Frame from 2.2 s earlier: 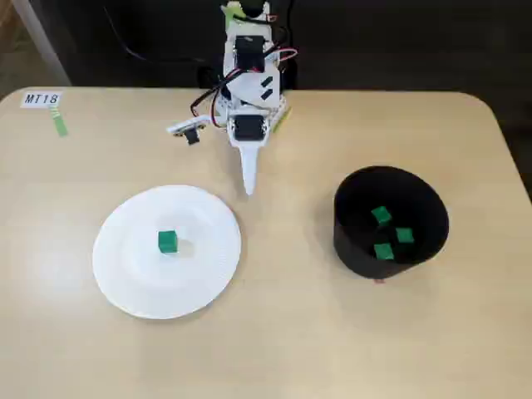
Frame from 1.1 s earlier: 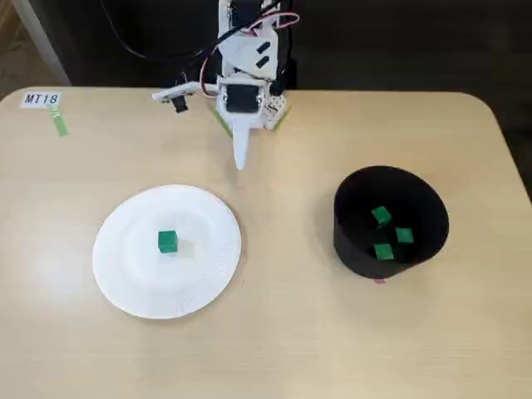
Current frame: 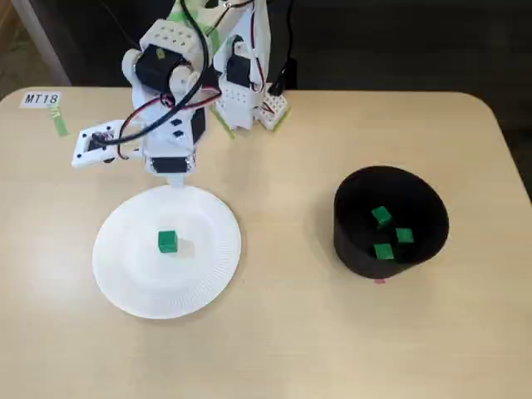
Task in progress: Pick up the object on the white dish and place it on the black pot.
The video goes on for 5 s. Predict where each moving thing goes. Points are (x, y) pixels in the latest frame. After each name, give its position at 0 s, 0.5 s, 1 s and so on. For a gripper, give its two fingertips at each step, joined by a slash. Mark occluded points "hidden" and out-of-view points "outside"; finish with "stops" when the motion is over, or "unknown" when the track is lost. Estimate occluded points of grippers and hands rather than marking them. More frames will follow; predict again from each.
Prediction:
green cube: (168, 242) (168, 242) (168, 242) (168, 242) (166, 237) (154, 210) (269, 162) (395, 173) hidden hidden hidden
gripper: (180, 186)/(180, 186) (174, 201)/(171, 223) (172, 210)/(167, 246) (167, 223)/(162, 264) (170, 234)/(167, 251) (152, 223)/(149, 234) (250, 160)/(254, 163) (425, 166)/(442, 167) (405, 208)/(418, 213) (380, 219)/(391, 225) (377, 220)/(418, 242)

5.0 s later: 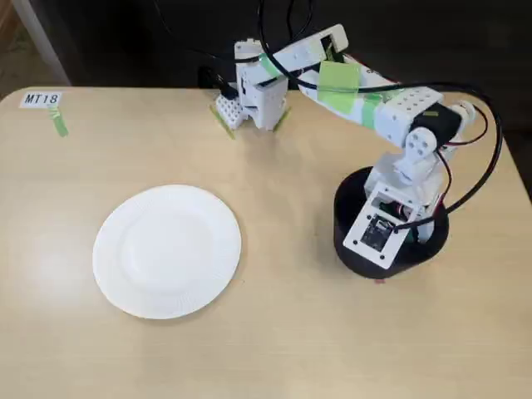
gripper: (377, 220)/(418, 242) (394, 201)/(395, 202) (300, 113)/(300, 113) outside outside (247, 61)/(247, 61) (250, 166)/(250, 166) (251, 184)/(251, 184) (251, 192)/(251, 192) stops

